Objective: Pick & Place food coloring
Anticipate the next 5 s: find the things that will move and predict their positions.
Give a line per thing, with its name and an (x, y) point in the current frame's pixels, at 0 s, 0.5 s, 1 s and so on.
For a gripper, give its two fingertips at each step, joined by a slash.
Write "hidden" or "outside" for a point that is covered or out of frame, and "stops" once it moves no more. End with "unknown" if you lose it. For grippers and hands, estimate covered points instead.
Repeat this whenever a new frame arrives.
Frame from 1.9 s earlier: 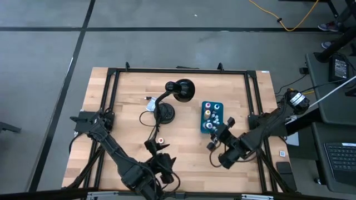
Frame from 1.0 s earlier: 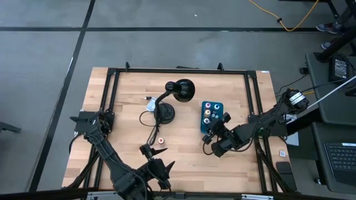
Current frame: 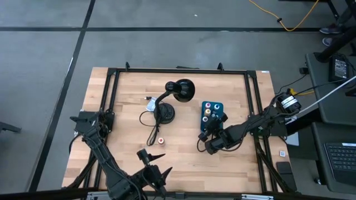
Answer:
robot's left gripper: (165, 154)/(172, 166) (164, 161)/(171, 172) (166, 165)/(173, 171) (165, 160)/(172, 164) (160, 156)/(168, 159) (143, 150)/(151, 154) (145, 150)/(153, 152) (155, 148)/(163, 152) (158, 145)/(166, 149) (159, 141)/(167, 145) (161, 141)/(168, 145)
robot's right gripper: (201, 121)/(206, 116) (200, 121)/(206, 114) (196, 131)/(201, 123) (197, 139)/(202, 130) stops

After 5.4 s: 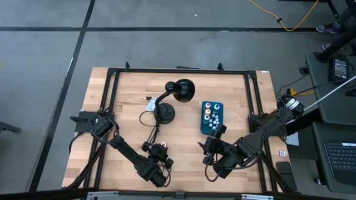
red food coloring bottle with white cap: (164, 146) hidden hidden hidden hidden (194, 159) (200, 146) (206, 126) (204, 120) (204, 123) (205, 125)
robot's left gripper: (164, 145)/(168, 147) (172, 158)/(175, 163) (182, 163)/(184, 169) (188, 160)/(190, 166) (189, 162)/(191, 168) (188, 160)/(191, 168) (164, 146)/(170, 154) (157, 151)/(163, 159) stops
robot's right gripper: (199, 141)/(203, 132) (190, 159)/(191, 149) (189, 169)/(188, 158) (190, 172)/(189, 160) (190, 170)/(189, 162) (190, 168)/(190, 162) (199, 145)/(201, 140) (204, 125)/(207, 121) (202, 120)/(205, 117) (202, 122)/(205, 119) (201, 124)/(205, 121)

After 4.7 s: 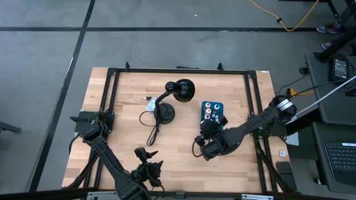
robot's left gripper: (158, 151)/(163, 160) (157, 153)/(161, 162) (157, 153)/(162, 162) (156, 148)/(161, 159) (146, 136)/(151, 148) (126, 109)/(130, 123) (117, 94)/(120, 107) (117, 87)/(119, 99) (117, 87)/(119, 99) (116, 85)/(118, 96) (116, 79)/(118, 90)
robot's right gripper: (201, 124)/(205, 120) (204, 124)/(207, 122) (204, 126)/(208, 123) (203, 126)/(212, 119) (205, 119)/(215, 110) (213, 108)/(222, 97) (230, 95)/(240, 83) (231, 98)/(240, 86) (230, 144)/(224, 126) (231, 120)/(230, 102) (236, 133)/(230, 116)

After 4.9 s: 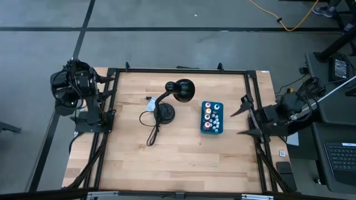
robot's left gripper: (116, 80)/(118, 91) (118, 78)/(119, 87) (112, 74)/(116, 81) (108, 73)/(114, 79) (104, 72)/(110, 76) (104, 73)/(110, 77) (108, 75)/(114, 80) (103, 73)/(109, 76) (101, 73)/(105, 74) (110, 74)/(112, 76) (113, 76)/(116, 81)
robot's right gripper: (236, 136)/(230, 119) (230, 123)/(228, 109) (225, 119)/(224, 106) (222, 118)/(222, 105) (218, 119)/(218, 106) (214, 116)/(216, 104) (211, 115)/(212, 104) stops

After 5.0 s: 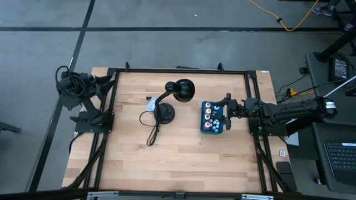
robot's left gripper: (113, 76)/(116, 81) (118, 83)/(122, 90) (119, 100)/(116, 113) (134, 116)/(129, 129) (136, 107)/(133, 119) (138, 101)/(138, 111) (140, 97)/(141, 107) (140, 95)/(141, 104) stops
robot's right gripper: (210, 115)/(211, 105) (210, 115)/(211, 105) (210, 116)/(211, 105) (210, 116)/(211, 105) (210, 117)/(210, 106) (210, 117)/(210, 106) (210, 118)/(210, 107) (216, 116)/(215, 104) (227, 111)/(227, 100) (226, 114)/(225, 103) (223, 117)/(222, 107)

